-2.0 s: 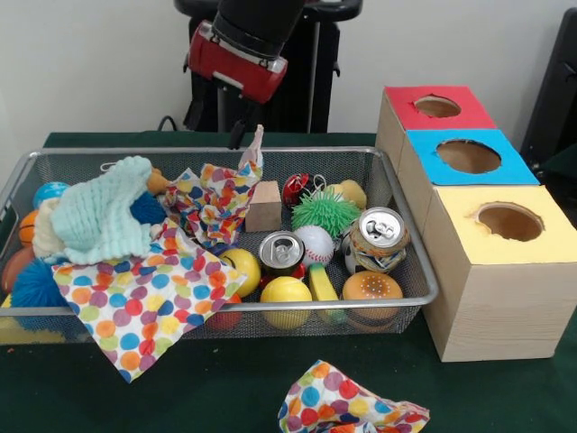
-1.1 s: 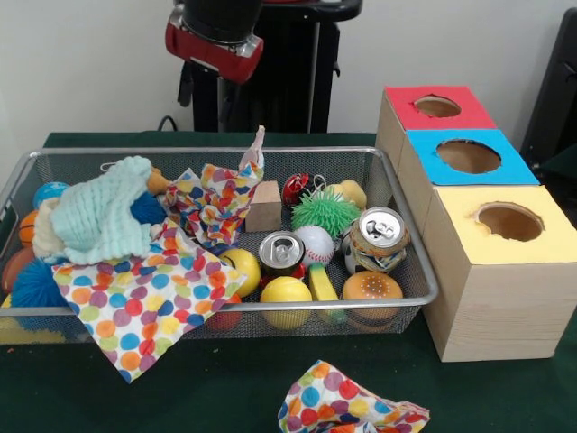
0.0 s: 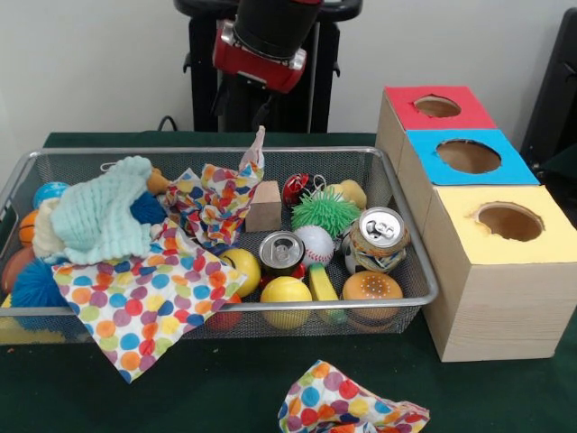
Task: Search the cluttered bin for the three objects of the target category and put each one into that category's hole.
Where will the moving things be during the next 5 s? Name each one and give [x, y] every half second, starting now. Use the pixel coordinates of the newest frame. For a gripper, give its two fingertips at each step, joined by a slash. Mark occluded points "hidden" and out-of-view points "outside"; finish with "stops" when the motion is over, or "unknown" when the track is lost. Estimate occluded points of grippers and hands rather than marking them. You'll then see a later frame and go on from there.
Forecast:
yellow plush toy: [345, 197] [345, 197] [345, 197] [345, 197] [345, 197] [347, 198] [348, 198] [339, 194] [336, 194] [325, 193] [320, 190]
gripper: [249, 125]/[218, 115] [257, 131]/[228, 122] [263, 145]/[234, 137] [301, 168]/[274, 163] [326, 183]/[300, 179] [328, 196]/[301, 191] [329, 200]/[302, 196] [324, 210]/[297, 206] [320, 215]/[293, 211] [319, 219]/[302, 217] [310, 219]/[310, 219]

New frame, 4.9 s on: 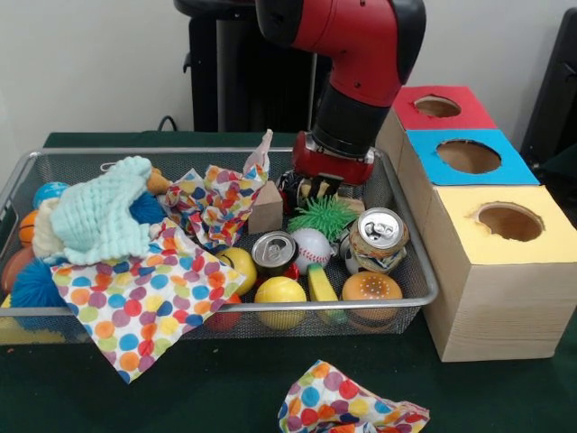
green spiky ball: [322, 219] [296, 210] [258, 167] [253, 161] [241, 158] [224, 154] [207, 153] [202, 159] [192, 163] [182, 161] [216, 134]
yellow plush toy: [320, 192] [323, 172] [301, 165] [285, 153] [275, 150] [261, 145] [247, 141] [241, 144] [232, 145] [223, 142] [250, 113]
crumpled polka-dot paper: [216, 199] [220, 198] [223, 198] [225, 202] [222, 204] [218, 205] [215, 206] [214, 207] [210, 209] [207, 210] [219, 203]
gripper: [310, 219]/[310, 219] [286, 183]/[286, 183] [268, 141]/[268, 141] [261, 136]/[261, 136] [266, 135]/[266, 135] [224, 121]/[224, 121] [210, 119]/[210, 119] [206, 125]/[206, 125] [196, 130]/[196, 130] [183, 122]/[183, 122] [214, 87]/[214, 87]

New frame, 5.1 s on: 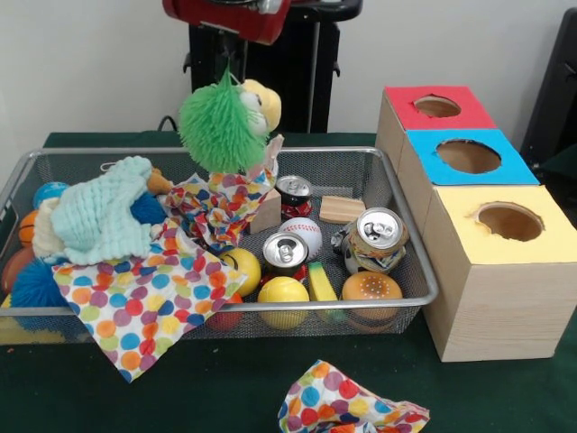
green spiky ball: [225, 127] [234, 98] [195, 89] [169, 90] [203, 219] [280, 211] stops
yellow plush toy: [257, 106] [274, 78] [246, 71] [225, 75] [263, 241] [282, 259] stops
crumpled polka-dot paper: [222, 201] [223, 201] [223, 201] [223, 201] [249, 197] stops
black and red can: [285, 260] [285, 260] [285, 260] [285, 260] [291, 260] [307, 261] stops
gripper: [218, 84]/[218, 84] [234, 51]/[234, 51] [207, 27]/[207, 27] [164, 28]/[164, 28] [185, 42]/[147, 33] [196, 60]/[148, 49] [237, 106]/[191, 98] [290, 134]/[245, 129] [307, 148]/[266, 143] [310, 166]/[271, 162] [310, 179]/[274, 174]

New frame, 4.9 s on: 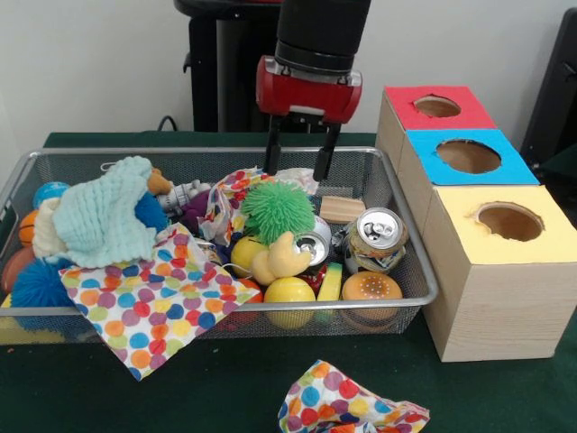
crushed beige can: [378, 239] [378, 239] [378, 239] [378, 239] [379, 242] [380, 241] [380, 241] [378, 241] [379, 242] [387, 251] [390, 271]
gripper: [311, 177]/[274, 173] [320, 190]/[287, 187] [344, 206]/[316, 203] [363, 226]/[336, 223] [346, 235]/[318, 230] [342, 238]/[314, 232] [338, 238]/[310, 229] [350, 231]/[323, 218] [347, 230]/[321, 215] [343, 244]/[315, 228] [347, 261]/[328, 251]

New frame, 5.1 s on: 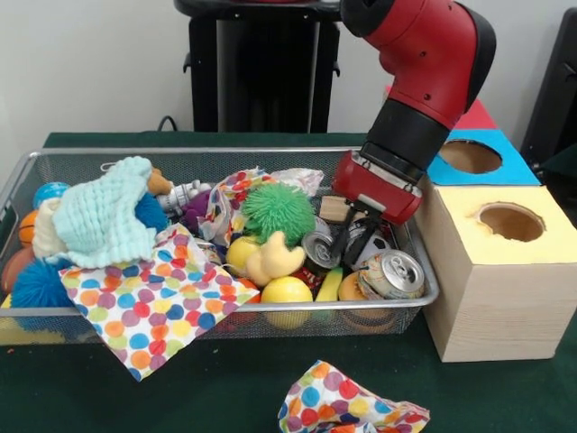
gripper: [347, 261]/[330, 252] [337, 257]/[337, 257] [337, 255]/[337, 255] [277, 202]/[277, 202] [197, 145]/[197, 145] [241, 156]/[241, 156] [282, 180]/[251, 162] [288, 185]/[257, 168] [301, 197]/[271, 181] [326, 210]/[300, 197] [334, 217]/[309, 205]

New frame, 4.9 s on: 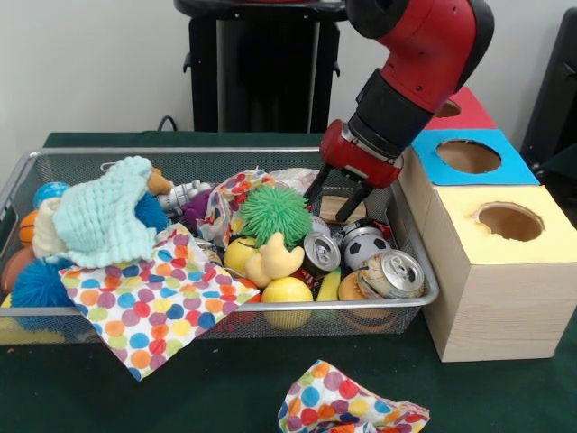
gripper: [333, 217]/[309, 205] [334, 223]/[310, 211] [326, 231]/[304, 218] [330, 225]/[307, 210] [341, 212]/[317, 195] [366, 206]/[338, 188] [388, 216]/[353, 198] [371, 210]/[335, 193] [319, 183]/[319, 183] [289, 172]/[289, 172] [253, 169]/[253, 169]

